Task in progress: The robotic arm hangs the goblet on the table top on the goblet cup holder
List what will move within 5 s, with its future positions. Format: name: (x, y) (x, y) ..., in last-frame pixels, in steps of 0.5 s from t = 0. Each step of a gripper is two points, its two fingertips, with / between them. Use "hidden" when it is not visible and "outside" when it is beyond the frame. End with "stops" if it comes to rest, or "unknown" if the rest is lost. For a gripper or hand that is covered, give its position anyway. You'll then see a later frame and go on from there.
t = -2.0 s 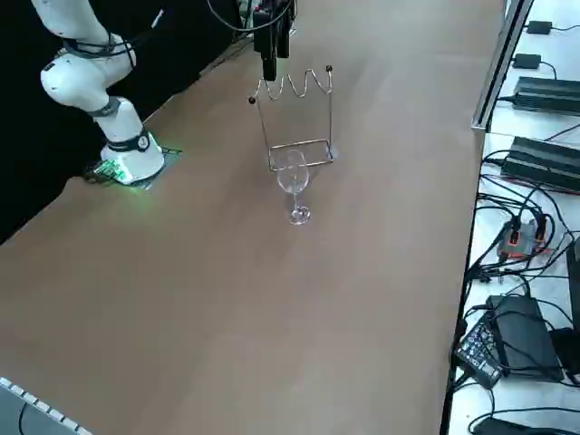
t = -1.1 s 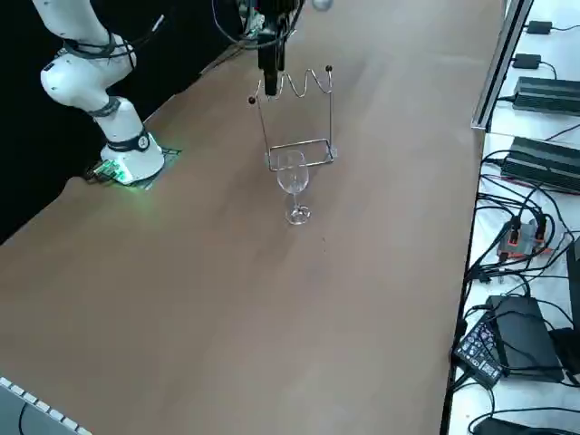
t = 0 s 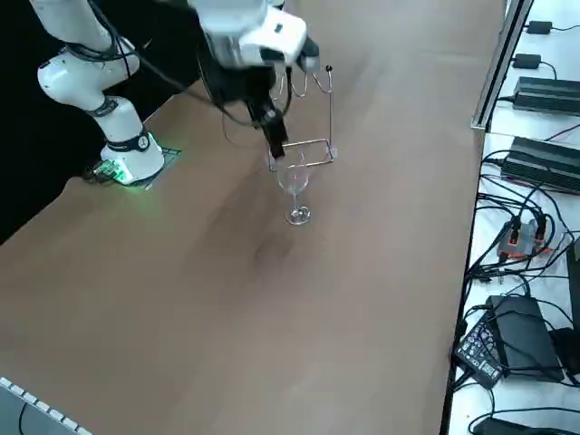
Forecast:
black two-finger gripper: (280, 158)/(279, 122) (299, 198)/(277, 168) (312, 220)/(277, 195) (319, 224)/(279, 205) (325, 224)/(285, 207) (324, 223)/(286, 206) (324, 222)/(286, 206) (323, 221)/(286, 206) (321, 219)/(285, 205) (321, 217)/(286, 203) (323, 214)/(288, 200)

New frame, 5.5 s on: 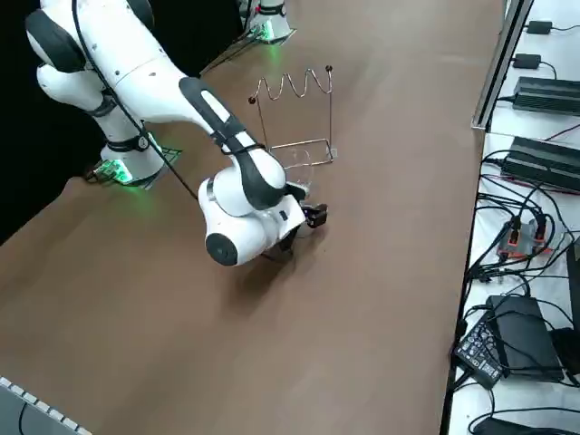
black two-finger gripper: (325, 211)/(290, 198) (325, 210)/(290, 197) (325, 209)/(291, 196) (325, 208)/(291, 195) (325, 208)/(291, 195) (323, 208)/(292, 196) (319, 207)/(295, 198) (315, 206)/(301, 201) (312, 206)/(304, 203) stops

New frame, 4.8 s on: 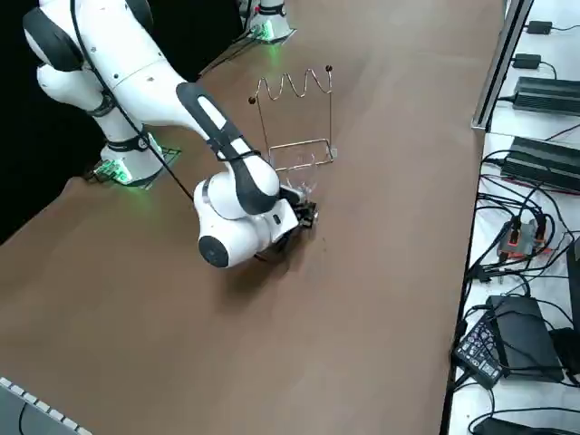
clear glass goblet: (303, 187) (305, 186) (306, 186) (310, 183) (316, 178) (322, 172) (319, 171) (311, 163) (298, 148) (285, 132) (292, 127)
black two-finger gripper: (312, 207)/(304, 204) (313, 209)/(306, 206) (314, 212)/(307, 208) (314, 212)/(308, 207) (312, 210)/(308, 203) (311, 208)/(309, 199) (297, 201)/(298, 190) (281, 185)/(285, 173) (264, 160)/(269, 148) (247, 135)/(253, 122) (256, 126)/(263, 113)

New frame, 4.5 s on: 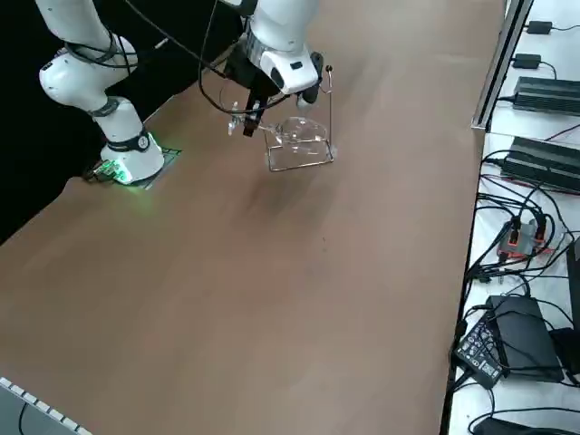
clear glass goblet: (285, 132) (292, 127) (299, 122) (304, 119) (309, 116) (314, 113) (325, 108) (331, 106) (334, 104) (331, 105) (328, 105)
black two-finger gripper: (247, 135)/(253, 122) (256, 126)/(263, 113) (266, 117)/(274, 103) (274, 111)/(282, 99) (283, 105)/(291, 95) (292, 99)/(299, 91) (304, 93)/(312, 86) (311, 90)/(318, 84) (316, 88)/(323, 82) (313, 88)/(320, 82) (310, 88)/(317, 82)

